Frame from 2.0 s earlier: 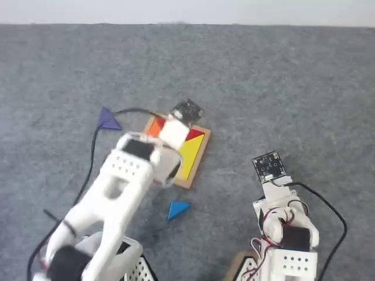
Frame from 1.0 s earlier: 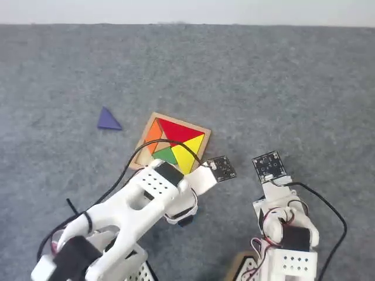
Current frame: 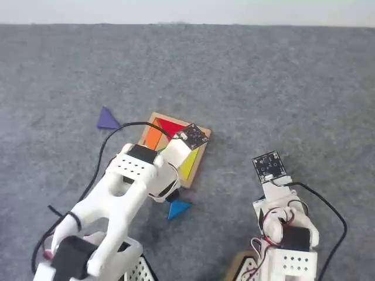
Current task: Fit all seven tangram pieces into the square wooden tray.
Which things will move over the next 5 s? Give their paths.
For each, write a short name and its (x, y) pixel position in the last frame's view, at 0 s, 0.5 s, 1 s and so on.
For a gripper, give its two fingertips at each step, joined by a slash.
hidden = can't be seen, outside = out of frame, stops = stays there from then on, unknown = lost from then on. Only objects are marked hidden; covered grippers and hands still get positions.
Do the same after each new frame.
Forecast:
blue triangle piece: (178, 209) (178, 209) (178, 209) (178, 209) (177, 209) (176, 207) hidden (166, 161) (171, 163) (175, 166) (175, 172)
left gripper: (159, 188)/(172, 200) (159, 188)/(172, 200) (167, 196)/(177, 209) (165, 199)/(174, 213) (169, 203)/(175, 216) (169, 198)/(173, 208) (162, 174)/(167, 183) (159, 157)/(165, 165) (165, 159)/(167, 168) (171, 161)/(170, 170) (172, 166)/(170, 176)

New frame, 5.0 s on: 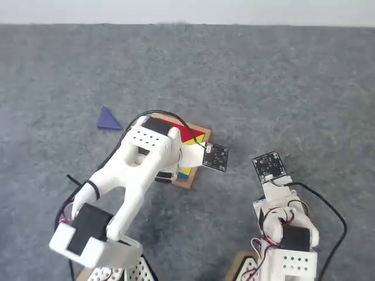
purple triangle piece: (108, 121) (108, 121) (108, 121) hidden hidden hidden (108, 121) (108, 121) (105, 126) (121, 133) (142, 146)
left gripper: (172, 166)/(170, 176) (170, 161)/(169, 173) (162, 149)/(166, 161) (138, 132)/(149, 137) (121, 135)/(135, 137) (102, 127)/(117, 126) (97, 124)/(111, 118) (98, 125)/(113, 118) (99, 125)/(110, 121) (117, 130)/(124, 129) (138, 141)/(146, 142)

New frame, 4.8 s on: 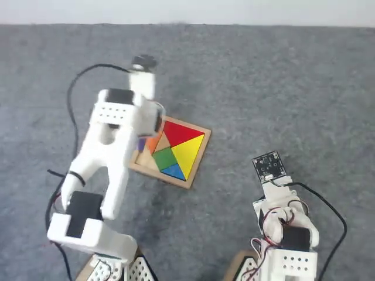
purple triangle piece: (142, 139) (142, 160) (161, 160) (158, 154) (155, 153) (155, 154) (155, 154) (149, 156) (146, 157) stops
left gripper: (138, 134)/(145, 135) (139, 155)/(146, 156) (156, 156)/(163, 155) (153, 151)/(160, 149) (150, 150)/(158, 148) (146, 147)/(158, 143) (140, 141)/(153, 138) (147, 152)/(155, 151) (141, 153)/(147, 152) (136, 153)/(142, 152) (138, 157)/(144, 156)

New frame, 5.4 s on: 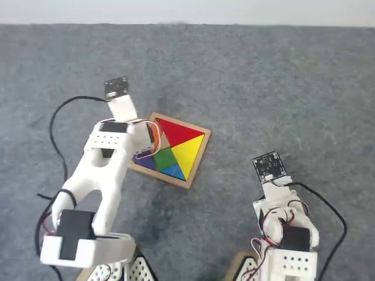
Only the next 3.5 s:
left gripper: (135, 157)/(141, 156) (138, 156)/(144, 155) (141, 154)/(146, 153) (137, 140)/(142, 139) (134, 121)/(138, 120) (132, 120)/(135, 120) stops

